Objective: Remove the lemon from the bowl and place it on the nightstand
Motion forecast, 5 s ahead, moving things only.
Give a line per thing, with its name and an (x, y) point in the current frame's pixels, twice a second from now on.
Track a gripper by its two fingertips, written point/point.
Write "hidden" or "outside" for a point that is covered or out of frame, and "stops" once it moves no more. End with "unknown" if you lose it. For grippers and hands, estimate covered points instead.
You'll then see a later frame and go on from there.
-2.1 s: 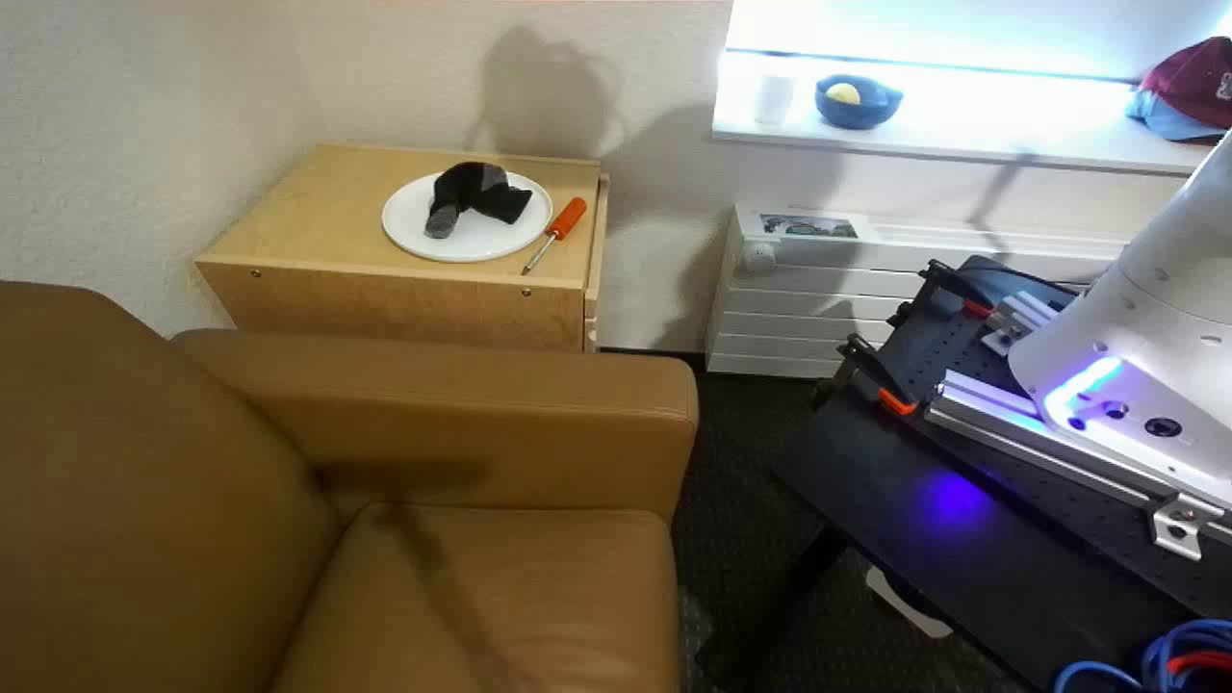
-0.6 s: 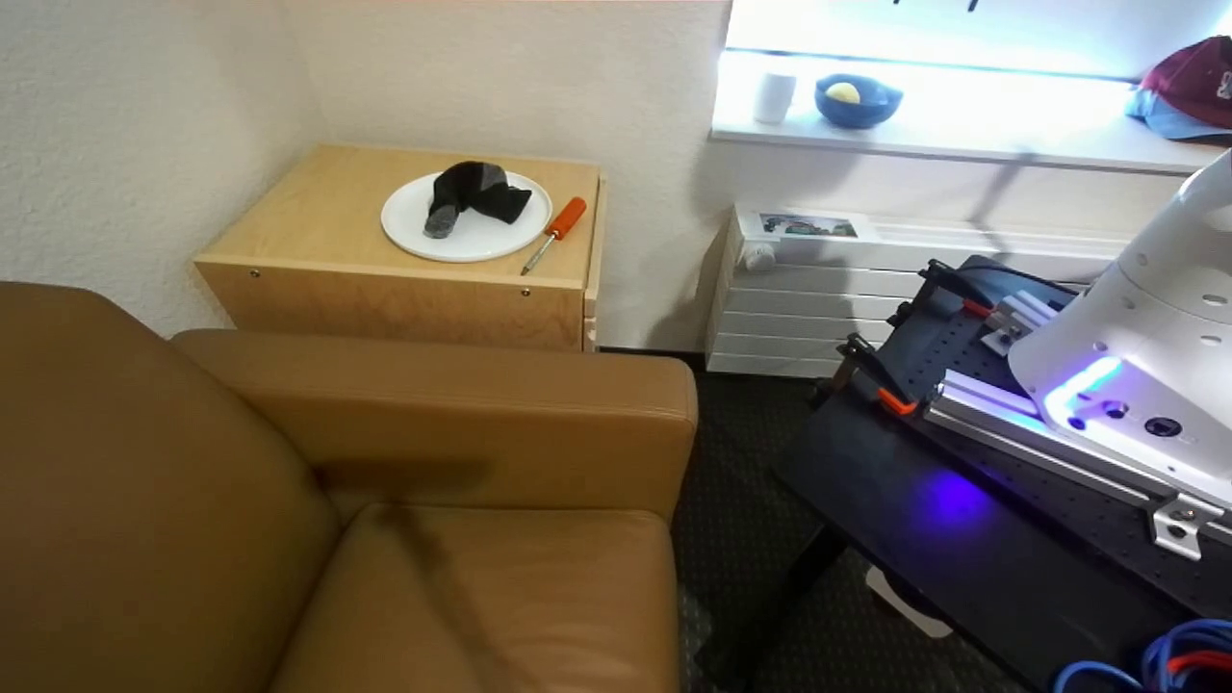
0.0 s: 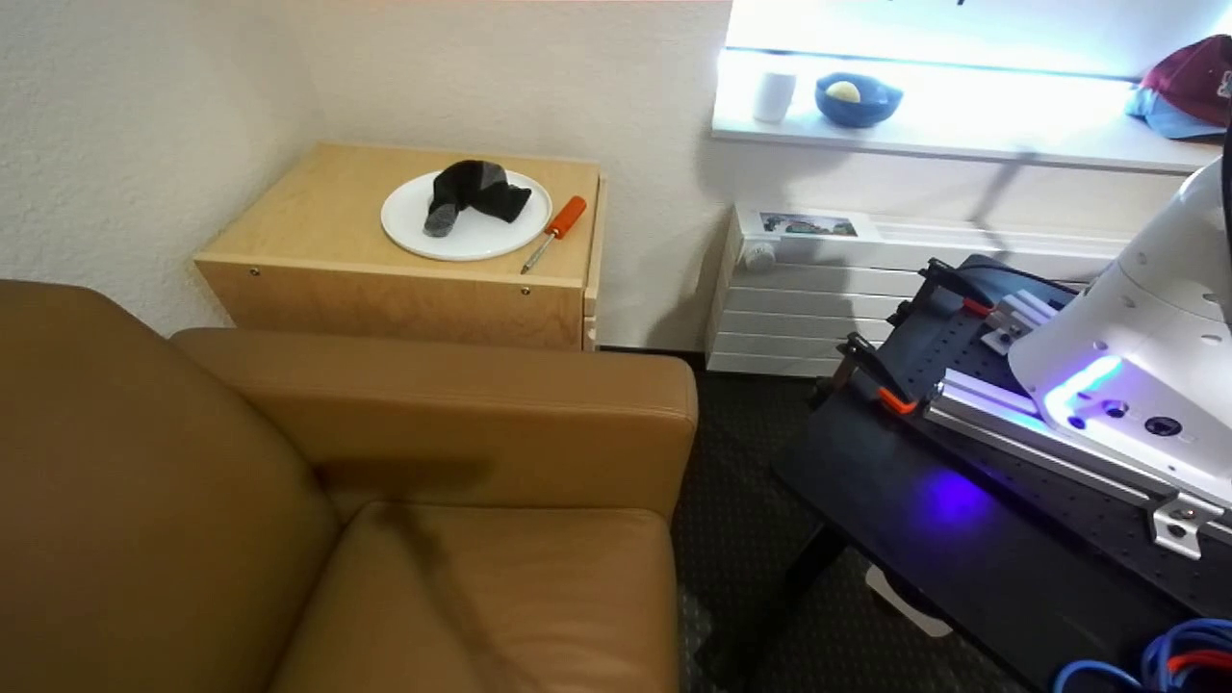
gripper: (954, 0)/outside (948, 11)/(897, 3) (922, 25)/(876, 15) (877, 58)/(848, 40) (862, 78)/(844, 62) (859, 84)/(846, 68) (854, 97)/(848, 82) (850, 96)/(850, 82) (845, 100)/(848, 88) (842, 106)/(847, 94) (839, 109)/(842, 102)

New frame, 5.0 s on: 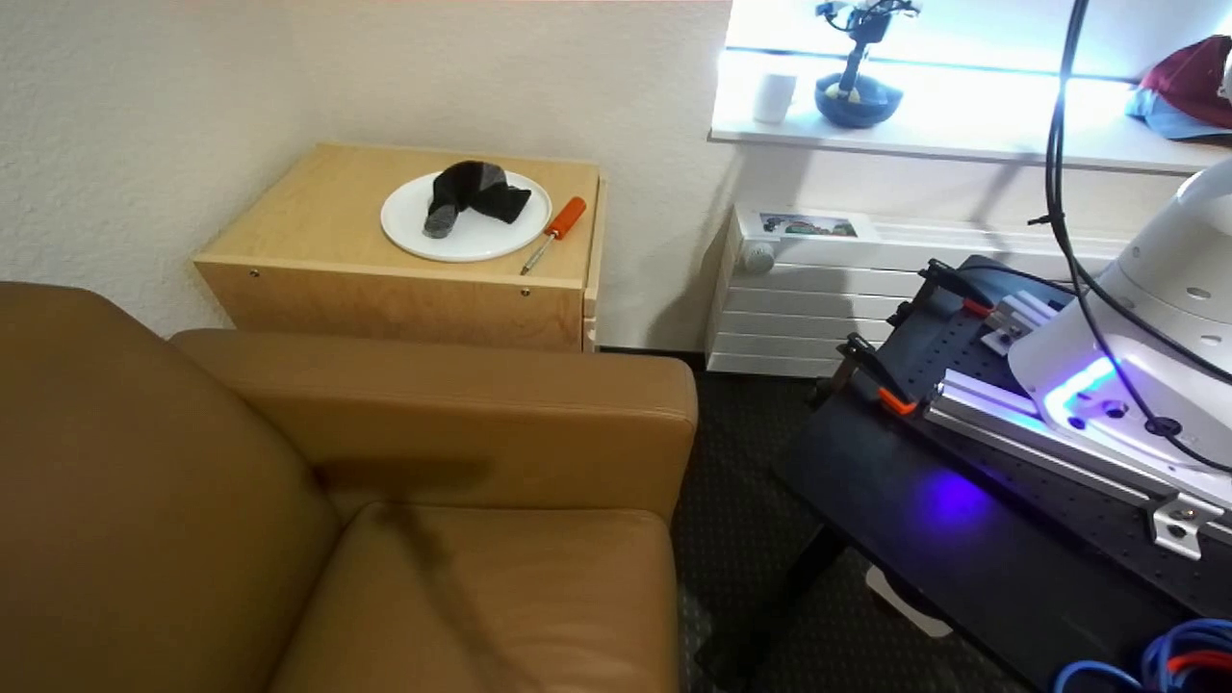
yellow lemon: (843, 96) (858, 78) (895, 40) (903, 2) (877, 7) (857, 33) (809, 47) (755, 57) (701, 67) (630, 94) (604, 105)
gripper: (839, 109)/(842, 102) (851, 104)/(853, 97) (907, 50)/(896, 42) (918, 4)/outside (899, 5)/(865, 3) (886, 33)/(848, 35) (826, 50)/(784, 61) (772, 19)/(729, 26) (722, 71)/(679, 76) (641, 105)/(600, 102) (630, 117)/(590, 113)

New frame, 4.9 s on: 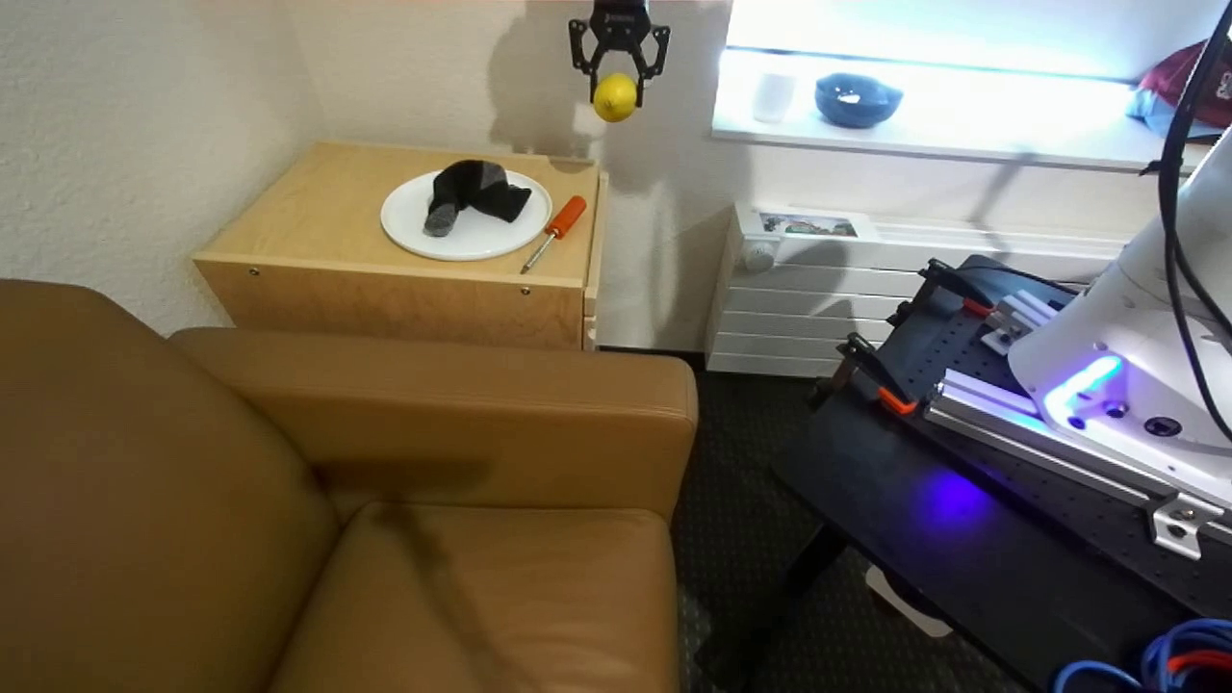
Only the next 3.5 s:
yellow lemon: (614, 98) (579, 122) (568, 133) (566, 146) (563, 160) (560, 174) stops
gripper: (636, 108)/(596, 105) (595, 135)/(561, 125) (588, 146)/(555, 135) (590, 161)/(560, 150) (581, 172)/(551, 161) (579, 181)/(548, 171) (581, 174)/(539, 158) (573, 111)/(532, 88)

